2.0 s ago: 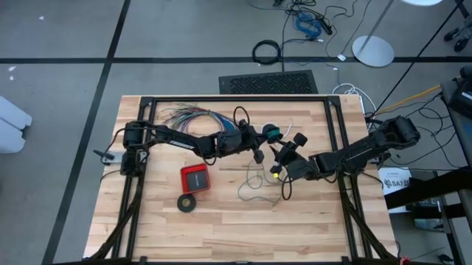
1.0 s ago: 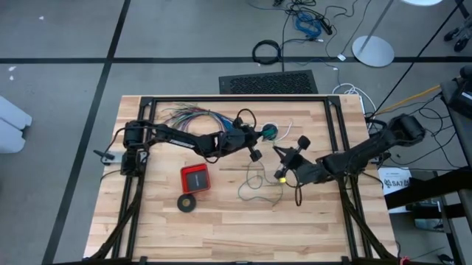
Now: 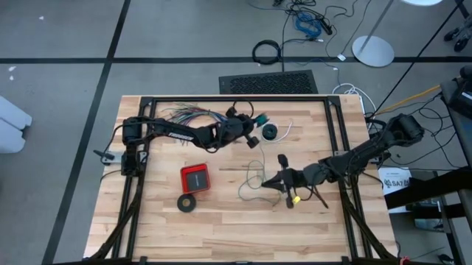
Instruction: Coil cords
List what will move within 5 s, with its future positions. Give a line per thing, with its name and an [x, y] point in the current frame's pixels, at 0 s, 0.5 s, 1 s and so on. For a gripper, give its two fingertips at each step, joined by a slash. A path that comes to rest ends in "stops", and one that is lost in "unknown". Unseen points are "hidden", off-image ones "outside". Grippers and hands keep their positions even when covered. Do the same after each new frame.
robot's left gripper: [256, 119]/[256, 119] [254, 124]/[254, 124] [257, 117]/[257, 117] [255, 119]/[255, 119] [257, 121]/[257, 121] [261, 128]/[261, 128] [262, 129]/[262, 129] [263, 131]/[263, 131] [260, 127]/[260, 127] [256, 128]/[256, 128] [258, 122]/[258, 122]
robot's right gripper: [262, 185]/[262, 185] [273, 164]/[273, 164] [284, 165]/[285, 164] [295, 162]/[300, 154] [275, 165]/[278, 155] [261, 154]/[265, 145] [261, 143]/[264, 138] [260, 140]/[263, 137] [256, 143]/[257, 143] [266, 140]/[266, 140] [266, 154]/[266, 154]

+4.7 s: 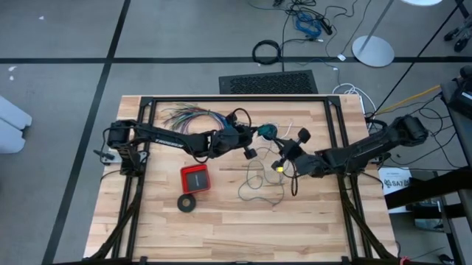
robot's left gripper: [257, 127]/[257, 127] [258, 120]/[258, 120] [254, 118]/[254, 118] [253, 119]/[253, 119] [256, 118]/[256, 118] [256, 118]/[256, 118] [257, 120]/[257, 120] [260, 124]/[260, 124] [262, 129]/[262, 129] stops
robot's right gripper: [273, 138]/[273, 138] [260, 164]/[260, 164] [260, 182]/[260, 182] [274, 157]/[274, 157] [286, 163]/[286, 162] [297, 165]/[302, 158] [277, 167]/[281, 159] [262, 155]/[265, 150] [260, 144]/[263, 140] [260, 140]/[262, 137] [257, 142]/[257, 142]

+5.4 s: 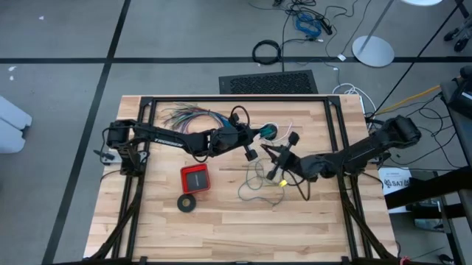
robot's right gripper: [262, 145]/[262, 145] [273, 148]/[273, 148] [260, 177]/[260, 177] [274, 155]/[274, 155] [285, 172]/[285, 171] [300, 171]/[306, 163] [269, 166]/[272, 158] [259, 151]/[262, 145] [256, 144]/[258, 140] [256, 147]/[256, 147] [273, 144]/[273, 144]

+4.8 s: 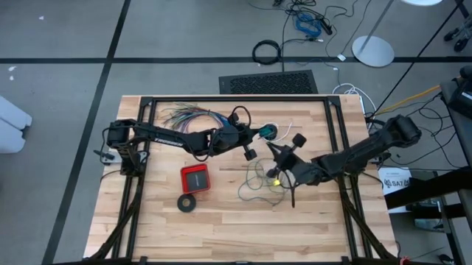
robot's right gripper: [268, 142]/[268, 142] [264, 159]/[264, 159] [263, 163]/[263, 163] [281, 154]/[281, 154] [285, 156]/[285, 156] [294, 164]/[296, 162] [279, 168]/[283, 159] [265, 158]/[270, 150] [258, 146]/[263, 138] [256, 143]/[256, 143] [270, 143]/[270, 143]

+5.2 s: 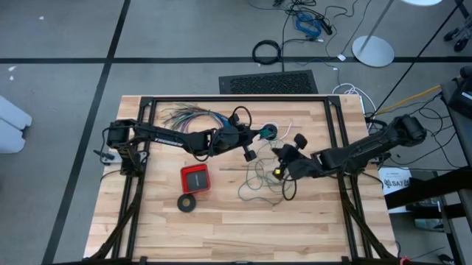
robot's right gripper: [272, 150]/[272, 150] [257, 170]/[257, 170] [270, 154]/[270, 154] [291, 152]/[291, 152] [293, 163]/[294, 163] [293, 168]/[294, 166] [297, 172]/[299, 168] [294, 175]/[295, 172] [278, 176]/[280, 168] [274, 149]/[279, 144] [271, 141]/[276, 136]

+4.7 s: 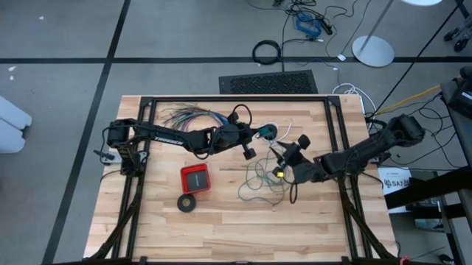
robot's right gripper: [272, 147]/[276, 142] [270, 140]/[273, 136] [268, 138]/[268, 138] [256, 151]/[256, 151] [277, 145]/[277, 145] [268, 166]/[268, 166] [274, 182]/[276, 177] [267, 178]/[269, 170] [266, 152]/[269, 146] [261, 145]/[264, 139] [259, 144]/[259, 143]

